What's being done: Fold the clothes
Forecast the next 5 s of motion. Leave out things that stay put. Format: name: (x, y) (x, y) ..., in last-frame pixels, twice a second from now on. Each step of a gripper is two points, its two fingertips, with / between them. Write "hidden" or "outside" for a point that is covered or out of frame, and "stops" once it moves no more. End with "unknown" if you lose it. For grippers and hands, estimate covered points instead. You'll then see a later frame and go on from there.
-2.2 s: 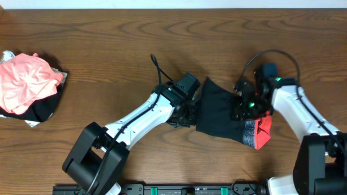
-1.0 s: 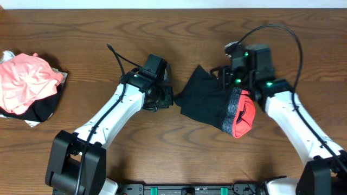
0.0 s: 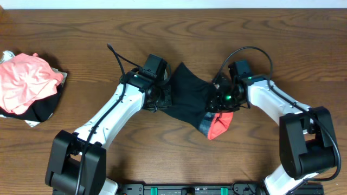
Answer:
black shorts with red waistband: (196, 101) (194, 101) (194, 101) (194, 101) (194, 101) (194, 101) (194, 101) (195, 101) (193, 104) (190, 107) (188, 108)
robot's left gripper: (167, 103)/(169, 103) (167, 103)/(169, 103) (167, 103)/(169, 103) (167, 103)/(169, 103) (167, 103)/(169, 103) (166, 104)/(170, 103) (161, 108)/(173, 106) (162, 120)/(178, 113) (169, 111)/(186, 105) (161, 131)/(178, 123) (163, 123)/(181, 115)
robot's right gripper: (205, 110)/(210, 110) (203, 82)/(211, 80) (213, 100)/(225, 100) (214, 100)/(225, 100) (210, 102)/(220, 102) (210, 101)/(220, 101) (215, 83)/(227, 84) (206, 95)/(218, 92) (203, 102)/(213, 99) (201, 103)/(211, 100) (198, 106)/(208, 104)

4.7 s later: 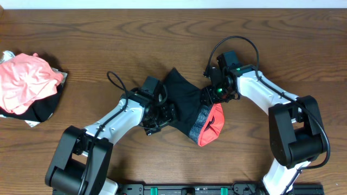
black shorts with red waistband: (190, 107) (187, 109) (187, 110) (190, 110) (183, 107) (156, 90) (116, 67) (78, 56) (40, 46) (21, 47) (30, 66)
robot's left gripper: (162, 128)/(180, 120) (162, 124)/(180, 117) (159, 128)/(178, 120) (169, 114)/(186, 108) (177, 110)/(178, 110) (150, 84)/(151, 83) (103, 48)/(104, 48) (23, 33)/(24, 32) (8, 49)/(9, 48) (4, 43)/(5, 42) (14, 83)/(14, 81)
robot's right gripper: (201, 102)/(211, 100) (197, 107)/(208, 105) (196, 107)/(208, 105) (196, 108)/(207, 106) (199, 108)/(208, 107) (225, 86)/(237, 86) (225, 87)/(237, 87) (226, 88)/(237, 88) (225, 96)/(237, 95) stops

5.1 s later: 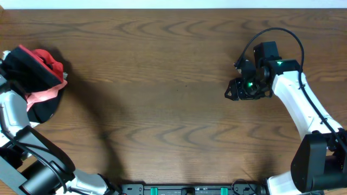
black shorts with red waistband: (31, 69) (31, 73) (31, 75) (30, 75) (26, 77) stops
robot's left gripper: (16, 91)/(18, 82) (24, 86)/(28, 68) (17, 60)/(25, 49) (19, 52)/(23, 48) (15, 76)/(17, 71) (16, 73)/(19, 62) (9, 56)/(18, 40) (73, 61)/(98, 53) (83, 76)/(109, 69) (83, 98)/(112, 94) (81, 117)/(112, 113)
robot's right gripper: (225, 95)/(236, 95) (225, 95)/(236, 94) (225, 97)/(236, 97) (225, 97)/(235, 96) (225, 97)/(236, 97) (224, 98)/(236, 98) (221, 95)/(238, 94) (225, 79)/(247, 77) (236, 72)/(261, 72) (247, 88)/(275, 87) (256, 113)/(286, 115)

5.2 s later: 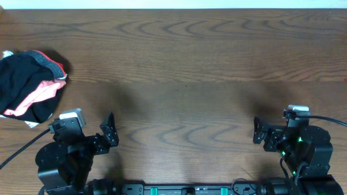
robot's left gripper: (81, 117)/(112, 113) (81, 117)/(112, 113) (81, 117)/(112, 113) (81, 117)/(112, 113) (81, 117)/(112, 113) (81, 117)/(112, 113) (84, 122)/(115, 120) (92, 113)/(121, 113) (95, 107)/(123, 107) stops
robot's right gripper: (255, 118)/(285, 120) (255, 127)/(284, 130) (256, 116)/(287, 115) (251, 108)/(282, 104) (249, 111)/(280, 106) stops

